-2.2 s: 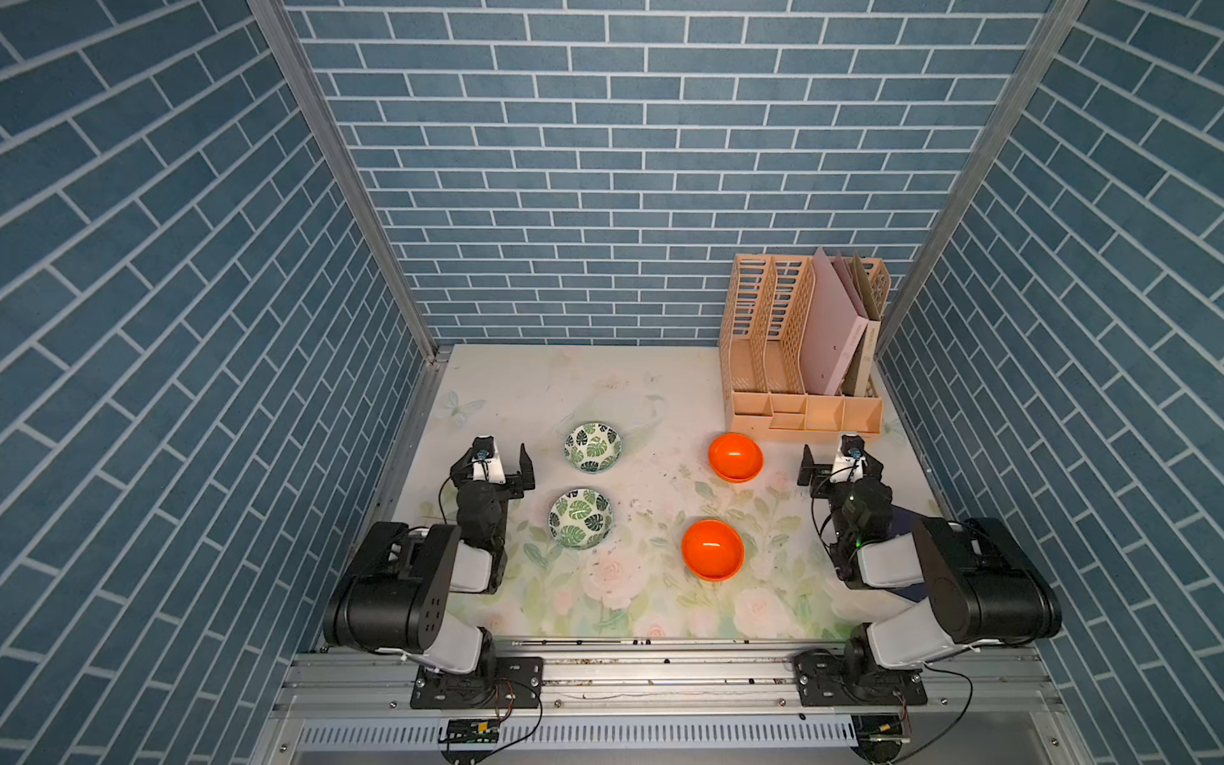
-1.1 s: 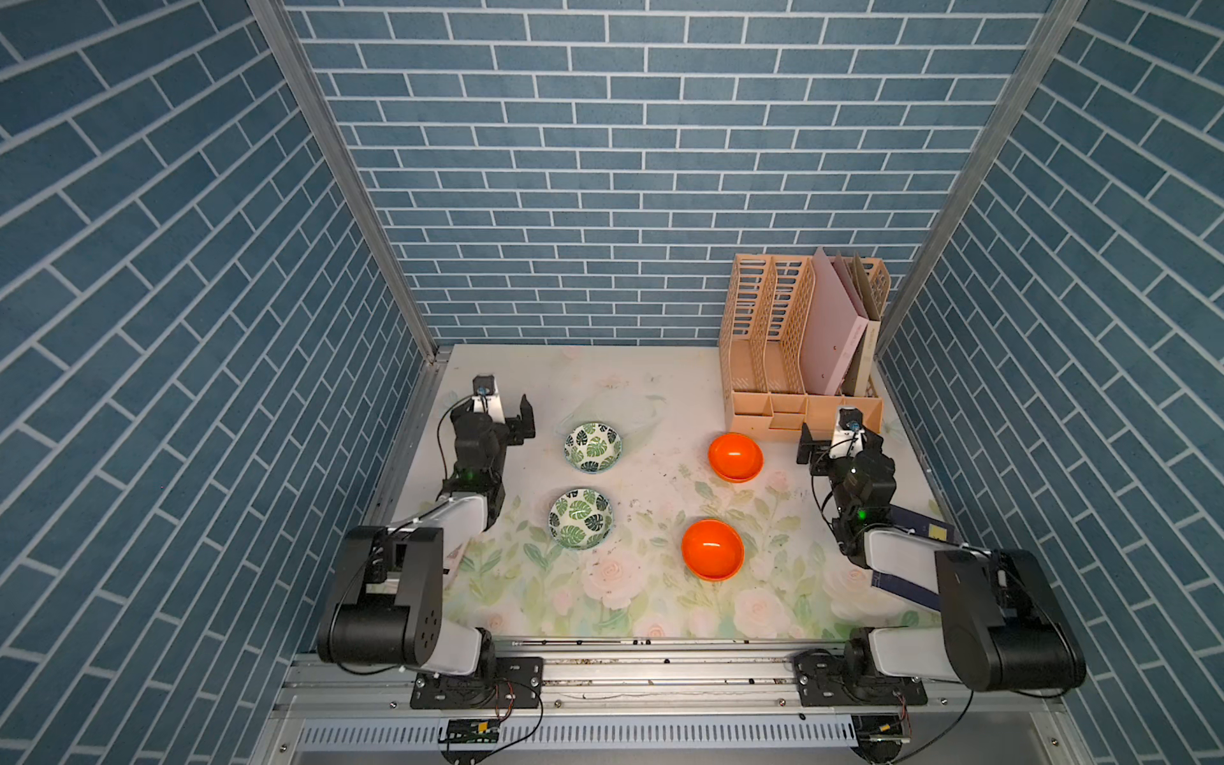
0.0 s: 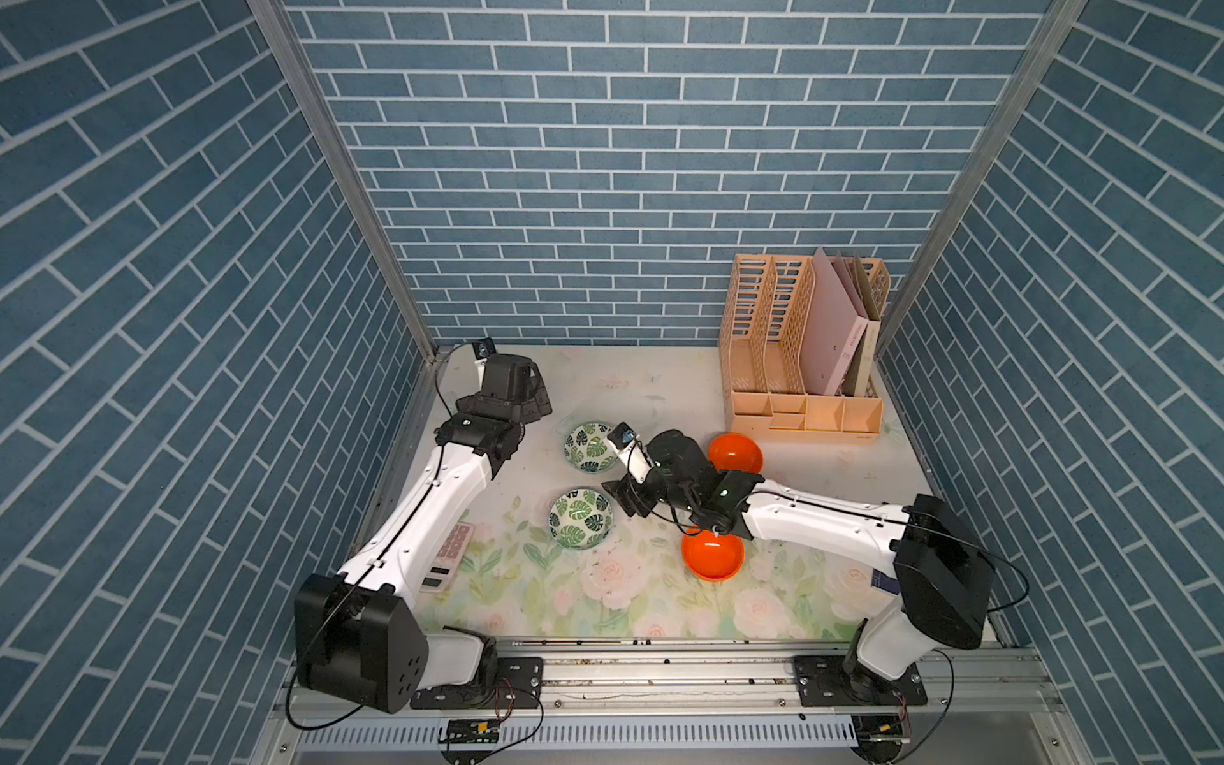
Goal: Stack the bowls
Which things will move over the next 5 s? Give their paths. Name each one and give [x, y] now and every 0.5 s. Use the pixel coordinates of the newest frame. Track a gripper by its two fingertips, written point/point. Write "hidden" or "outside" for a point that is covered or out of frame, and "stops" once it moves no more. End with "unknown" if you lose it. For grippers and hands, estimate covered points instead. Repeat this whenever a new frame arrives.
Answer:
green leaf-patterned bowl: [581, 516] [581, 516] [581, 516] [581, 518] [580, 521] [584, 512] [587, 482] [591, 452] [593, 435] stops
robot's left gripper: [481, 403]/[532, 388] [476, 412]/[527, 396] [477, 413]/[529, 398] [479, 414]/[531, 399] [479, 415]/[531, 400] [483, 413]/[535, 400] [490, 414]/[541, 403] [496, 416]/[546, 405] stops
robot's right gripper: [605, 484]/[629, 457] [599, 503]/[618, 486] [597, 496]/[612, 486] [600, 509]/[610, 501] [598, 504]/[601, 502] [607, 498]/[610, 497] [606, 481]/[609, 480] [621, 420]/[624, 419] [617, 424]/[619, 424] stops

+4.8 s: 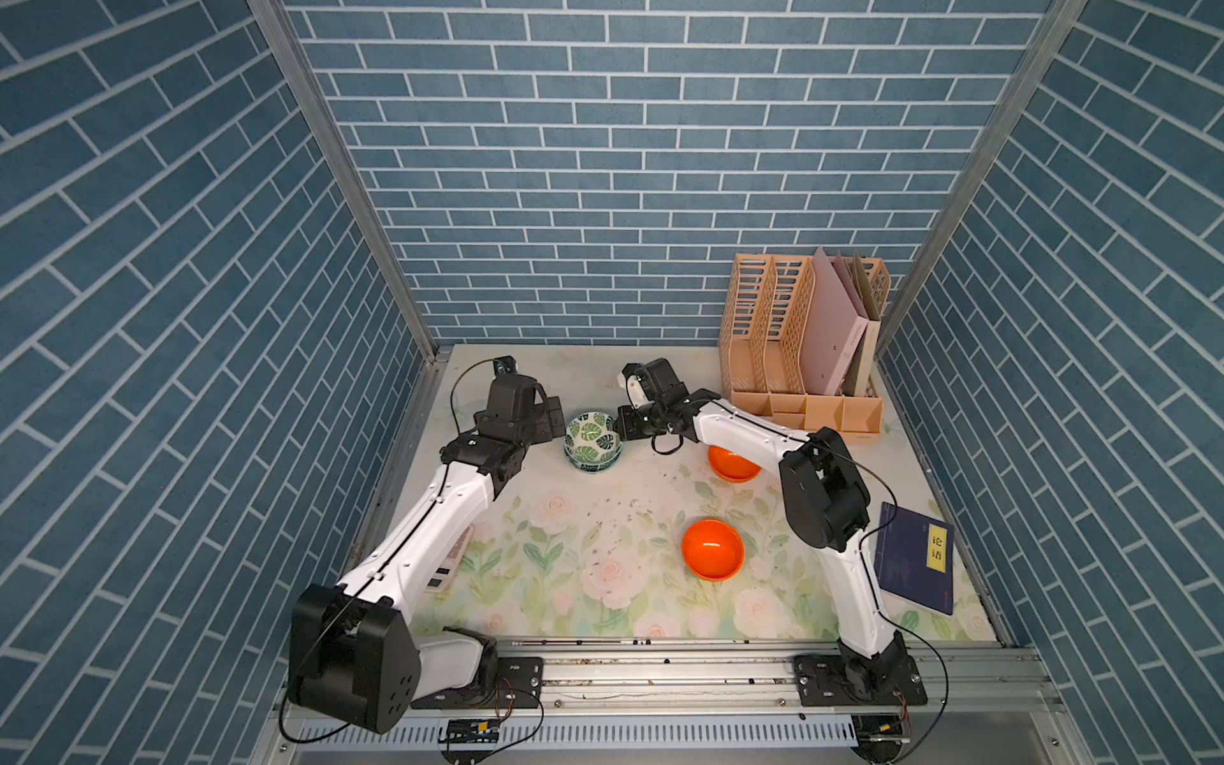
orange bowl: [713, 549] [713, 549] [713, 549] [713, 549] [713, 549] [713, 549] [713, 549] [713, 549] [713, 549] [708, 544] [706, 517]
robot's left gripper: [504, 417]/[554, 408] [504, 417]/[554, 408] [503, 417]/[553, 407] [503, 417]/[553, 407] [507, 423]/[556, 414] [544, 425]/[593, 423] [584, 429]/[632, 436] [624, 451]/[668, 467] [638, 487]/[679, 509] [644, 492]/[685, 515] [648, 484]/[689, 505]
robot's right gripper: [614, 427]/[616, 426] [614, 433]/[616, 432] [609, 429]/[617, 428] [613, 432]/[622, 430] [613, 426]/[630, 423] [643, 438]/[672, 431] [711, 485]/[740, 481] [726, 516]/[747, 514] [724, 536]/[741, 534] [730, 537]/[732, 536] [728, 511]/[731, 510]

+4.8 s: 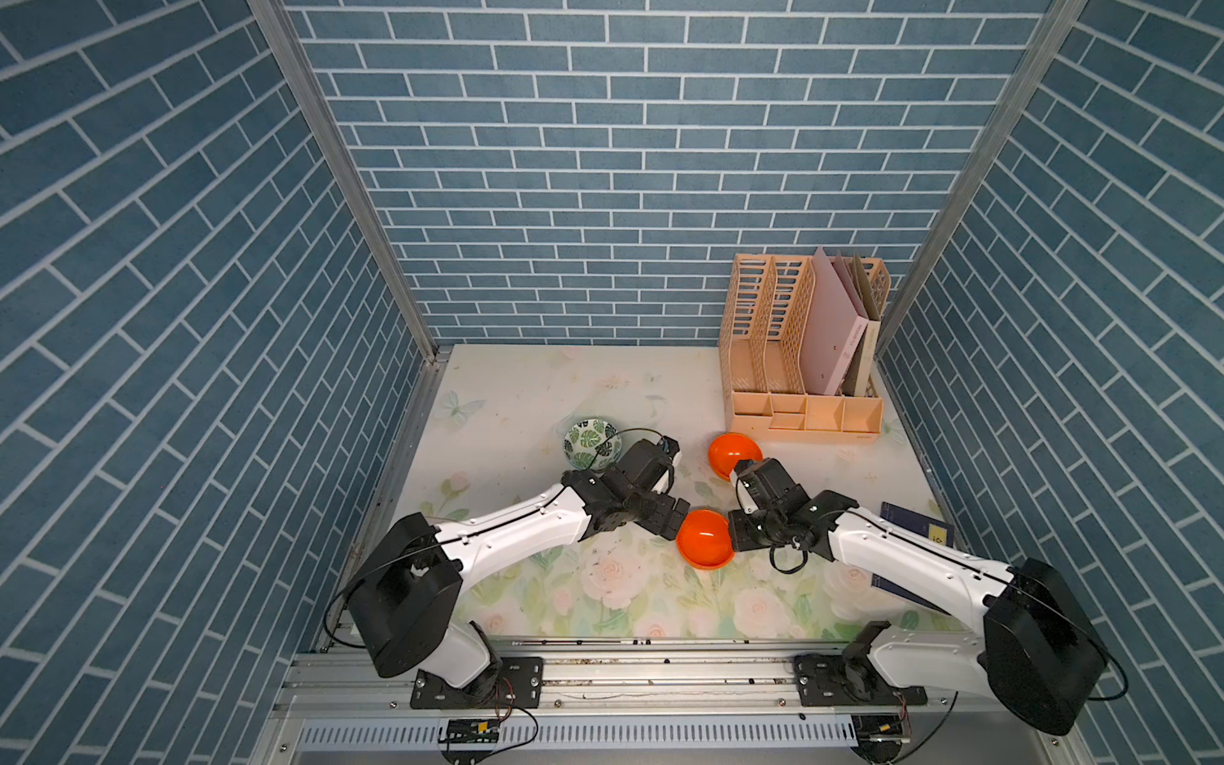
orange bowl: [706, 537] [706, 486] [724, 465] [738, 448] stops
robot's left gripper: [645, 493]/[685, 516] [652, 466]/[695, 485] [651, 451]/[695, 467] [651, 448]/[694, 463] [649, 447]/[692, 461] stops
robot's right gripper: [730, 532]/[733, 532] [733, 481]/[736, 481] [758, 459]/[760, 459] [765, 444]/[768, 445] stops

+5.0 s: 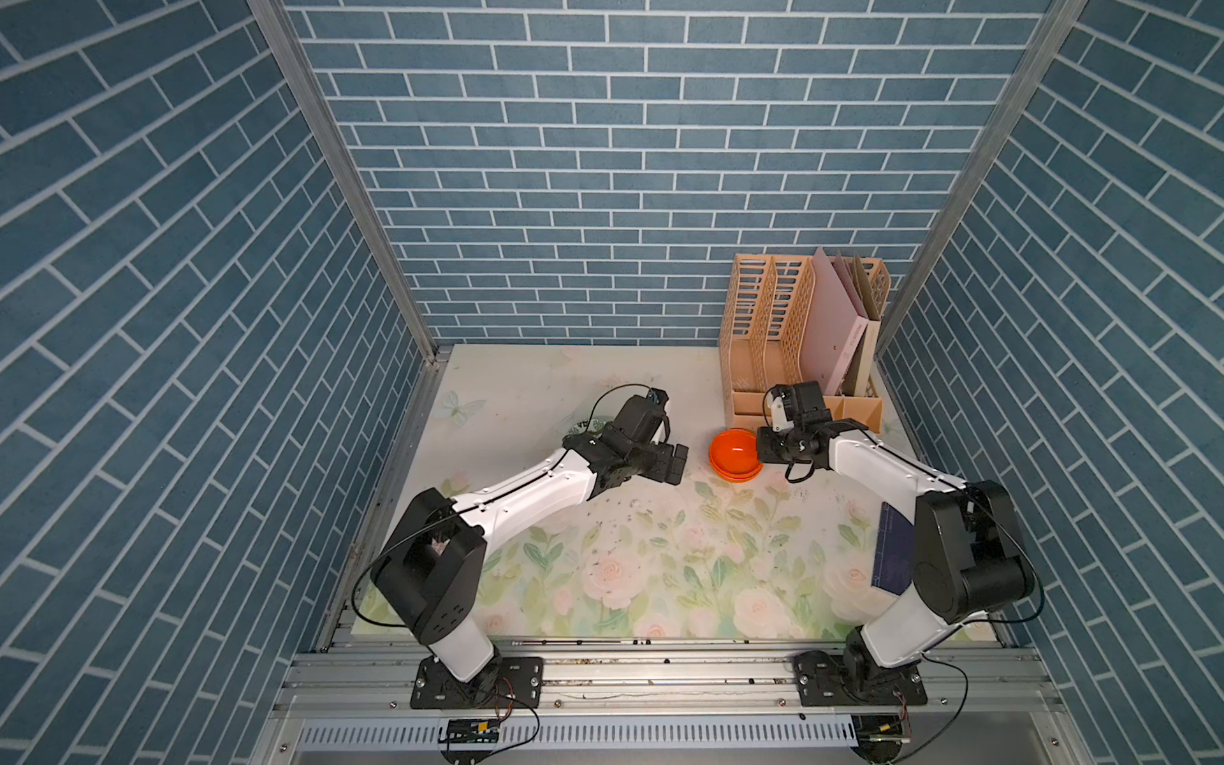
orange bowl: [734, 453] [734, 453] [734, 453] [734, 453] [734, 453] [734, 453] [732, 457] [713, 465] [699, 464] stops
orange bowl: [734, 457] [734, 457] [734, 457] [734, 457] [734, 457] [734, 457] [732, 463] [713, 470] [699, 469] stops
robot's left gripper: [642, 446]/[685, 459] [641, 446]/[684, 459] [641, 446]/[684, 459] [609, 428]/[654, 436] [561, 433]/[606, 433] [538, 429]/[583, 424] [542, 429]/[587, 424] stops
robot's right gripper: [761, 448]/[765, 448] [760, 450]/[763, 450] [754, 449]/[768, 450] [751, 446]/[774, 448] [747, 452]/[770, 454] [746, 458]/[761, 460] [747, 457]/[754, 457] [727, 463]/[734, 463] [704, 457]/[711, 456] stops

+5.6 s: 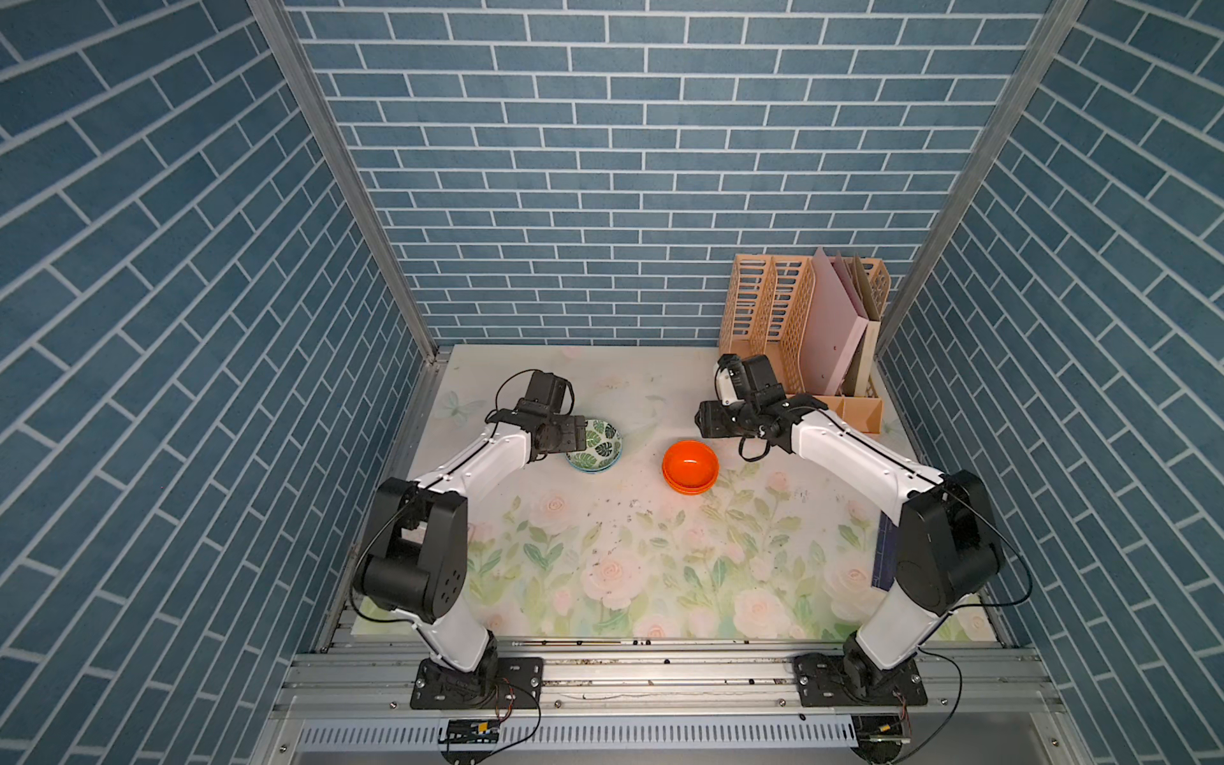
robot's left gripper: [539, 437]/[579, 434] [552, 434]/[584, 432] [557, 448]/[579, 446] [559, 453]/[578, 452] [568, 449]/[577, 449] [573, 444]/[579, 444] [571, 455]/[576, 454] [569, 470]/[573, 469] [581, 465]/[586, 464] stops

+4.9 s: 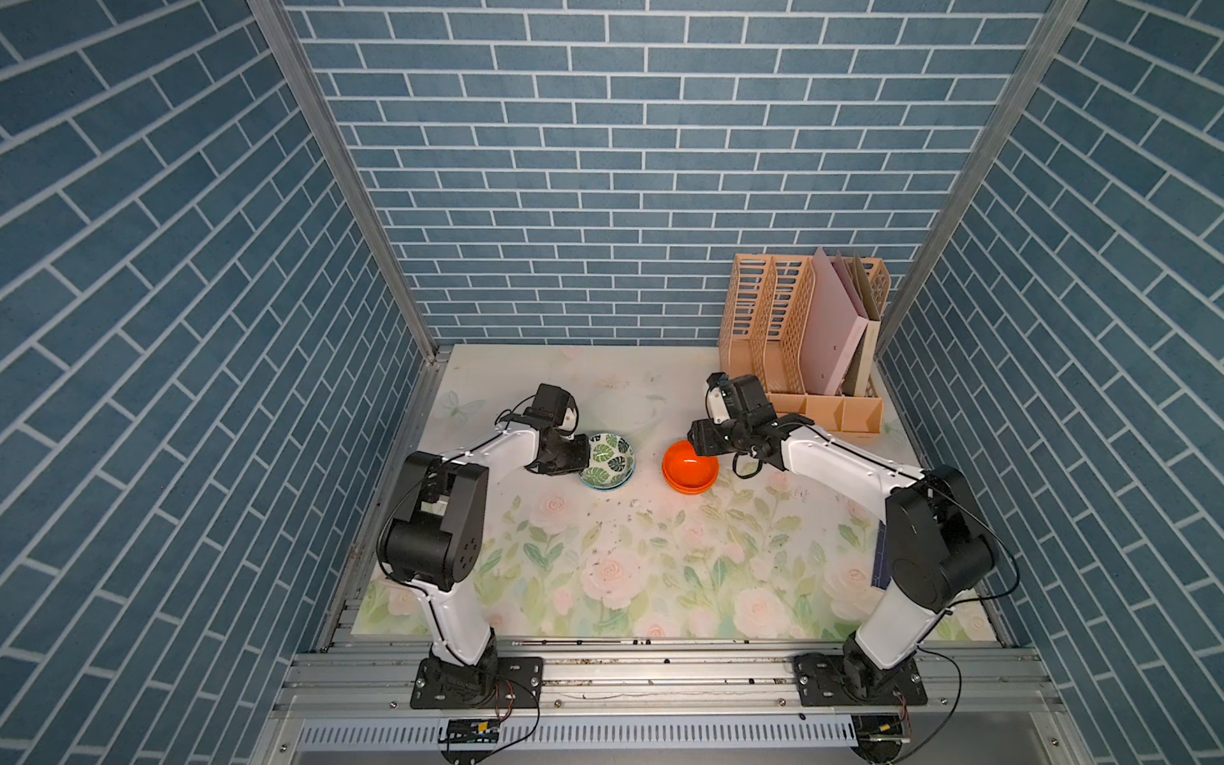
robot's left gripper: [582, 466]/[587, 465] [582, 466]/[587, 466] [581, 467]/[586, 466] [573, 481]/[591, 478] [566, 479]/[590, 477] [562, 459]/[593, 455] stops
robot's right gripper: [688, 437]/[714, 433] [687, 438]/[713, 434] [686, 438]/[711, 434] [685, 439]/[711, 435] [685, 439]/[711, 435] [666, 437]/[692, 429] [631, 442]/[652, 433] [617, 450]/[632, 443] stops

